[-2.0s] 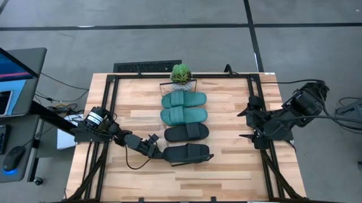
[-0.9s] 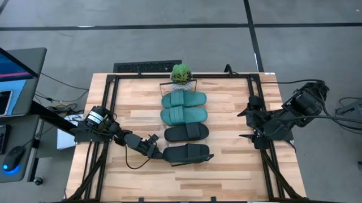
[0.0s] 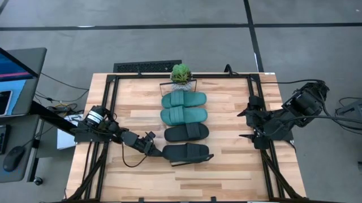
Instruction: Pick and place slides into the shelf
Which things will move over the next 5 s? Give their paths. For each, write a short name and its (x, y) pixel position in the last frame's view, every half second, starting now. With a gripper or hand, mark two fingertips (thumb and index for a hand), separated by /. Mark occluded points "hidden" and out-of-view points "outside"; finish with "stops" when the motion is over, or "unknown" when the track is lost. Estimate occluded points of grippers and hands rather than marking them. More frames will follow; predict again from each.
robot's left gripper: (163, 156)/(164, 156) (162, 158)/(162, 158) (162, 158)/(162, 159) (161, 159)/(162, 160) (156, 159)/(157, 160) (147, 155)/(148, 157) (151, 134)/(149, 137) (117, 104)/(111, 112) (119, 103)/(119, 103) (120, 104)/(120, 104) (122, 101)/(121, 102)
robot's right gripper: (240, 135)/(238, 117) (240, 135)/(238, 117) (239, 134)/(237, 115) (239, 134)/(237, 115) (239, 134)/(237, 115) (237, 130)/(237, 111) (232, 113)/(238, 95) (234, 95)/(246, 88) (222, 101)/(233, 96) (221, 93)/(232, 86) (232, 88)/(233, 84)

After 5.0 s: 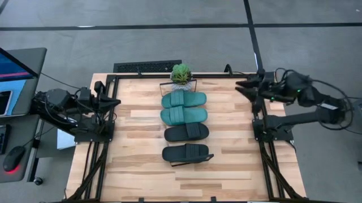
robot's right gripper: (232, 88)/(233, 84) (226, 93)/(228, 89) (225, 117)/(225, 117) (220, 134)/(220, 134) (214, 138)/(214, 138) (207, 144)/(207, 144) (204, 148)/(204, 148) (202, 148)/(202, 148) (203, 150)/(203, 150) stops

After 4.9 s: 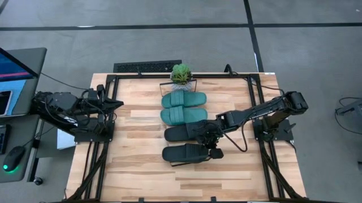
robot's left gripper: (124, 103)/(124, 103) (124, 103)/(124, 103) (124, 103)/(124, 103) (124, 103)/(124, 103) (125, 104)/(125, 104) (125, 107)/(125, 107) (124, 114)/(124, 114) (127, 120)/(127, 121) stops
robot's right gripper: (201, 150)/(201, 150) (199, 154)/(199, 154) (197, 148)/(197, 148) (199, 144)/(199, 144) (203, 132)/(203, 132) (224, 110)/(224, 110) (229, 118)/(229, 118) (228, 132)/(228, 132) (223, 139)/(223, 139) (219, 137)/(219, 137) (217, 131)/(217, 131)

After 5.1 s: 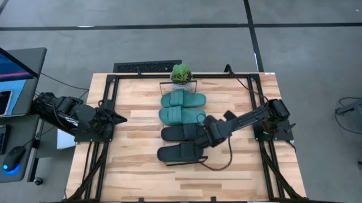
robot's left gripper: (127, 121)/(127, 121) (128, 118)/(128, 118) (128, 113)/(128, 113) (132, 123)/(132, 123) (132, 126)/(132, 126) (133, 125)/(133, 125) (138, 123)/(138, 123) stops
robot's right gripper: (220, 126)/(220, 126) (226, 90)/(226, 90) (242, 87)/(242, 87) (233, 113)/(233, 113) (226, 123)/(226, 123) (225, 124)/(225, 124) (224, 123)/(224, 123) stops

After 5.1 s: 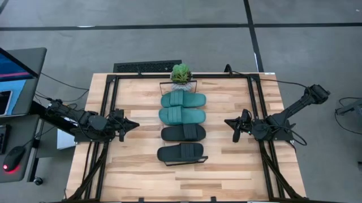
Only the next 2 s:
human hand: outside (0, 171)/(7, 164) (1, 161)/(10, 155) stops

